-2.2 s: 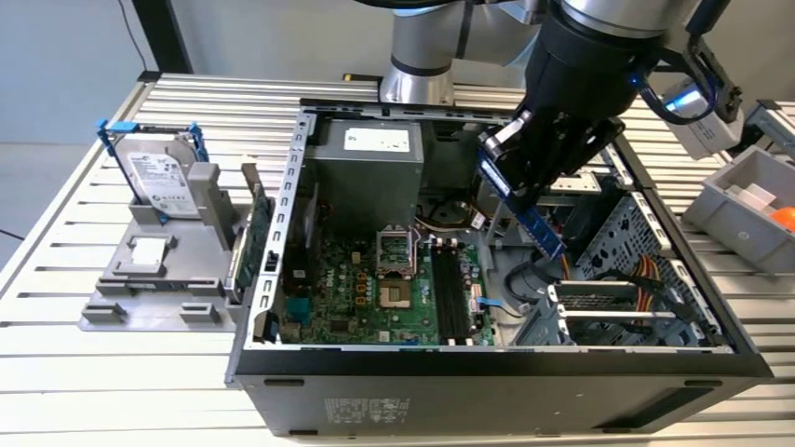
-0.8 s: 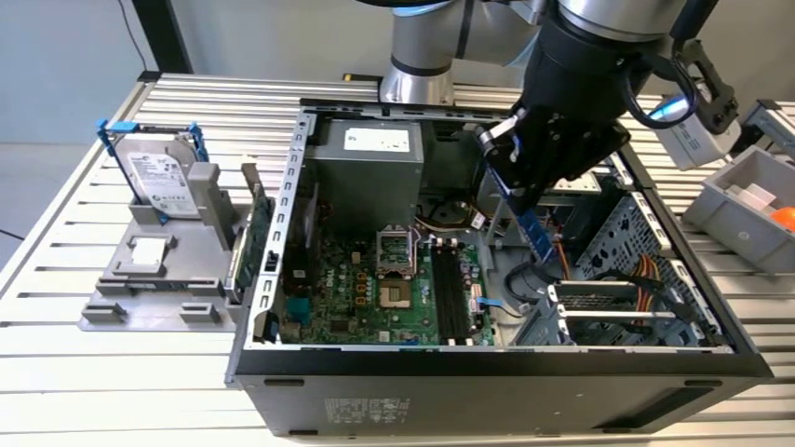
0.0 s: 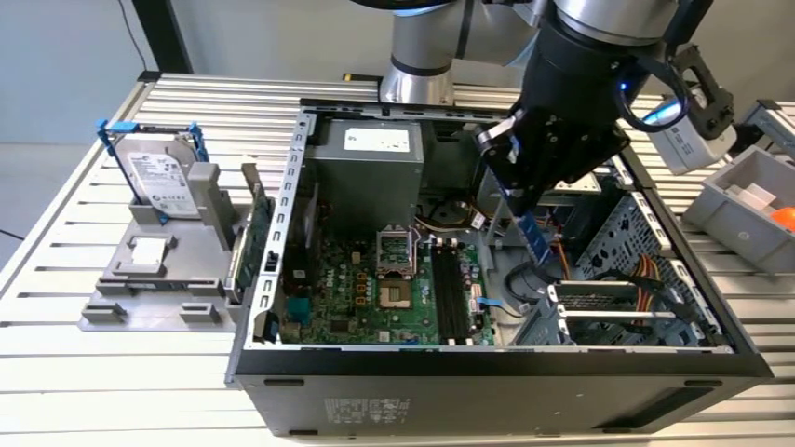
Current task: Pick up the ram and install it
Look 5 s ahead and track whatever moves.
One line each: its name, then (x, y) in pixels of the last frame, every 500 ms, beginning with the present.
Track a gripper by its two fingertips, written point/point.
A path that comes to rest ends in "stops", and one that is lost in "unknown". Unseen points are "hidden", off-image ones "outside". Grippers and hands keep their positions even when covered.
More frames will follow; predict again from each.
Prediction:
blue RAM stick: (518, 205) (516, 208) (512, 213) (509, 217) (508, 220) (506, 226) (502, 231) (500, 234) (499, 236) (497, 241) (493, 247)
gripper: (519, 208)/(519, 208) (517, 210)/(517, 210) (515, 213)/(515, 213) (513, 217)/(513, 217) (513, 218)/(513, 218) (509, 223)/(509, 223) (504, 228)/(504, 228) (502, 230)/(502, 230) (502, 232)/(502, 232) (499, 237)/(499, 237) (497, 243)/(497, 243)

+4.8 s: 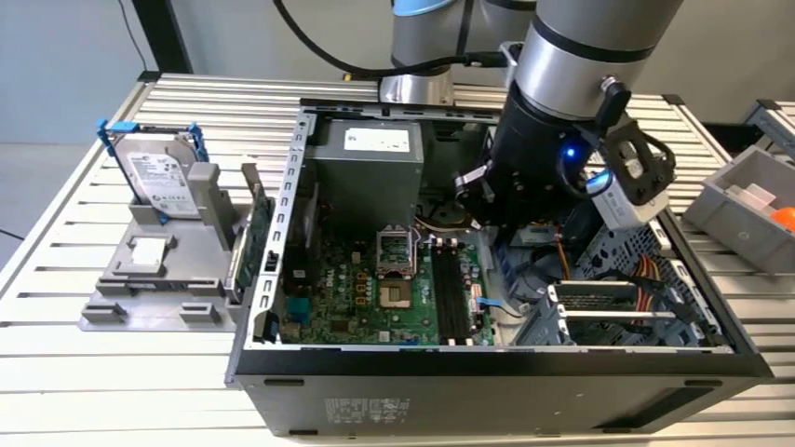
blue RAM stick: (494, 245) (492, 250) (490, 255) (488, 258) (486, 261) (484, 264) (481, 268) (478, 271) (474, 275) (471, 279) (470, 283)
gripper: (498, 240)/(498, 240) (494, 246)/(494, 246) (492, 251)/(492, 251) (490, 254)/(490, 254) (489, 257)/(489, 257) (488, 260)/(488, 260) (485, 263)/(485, 263) (481, 267)/(481, 267) (478, 272)/(478, 272) (475, 276)/(475, 276) (474, 280)/(474, 280)

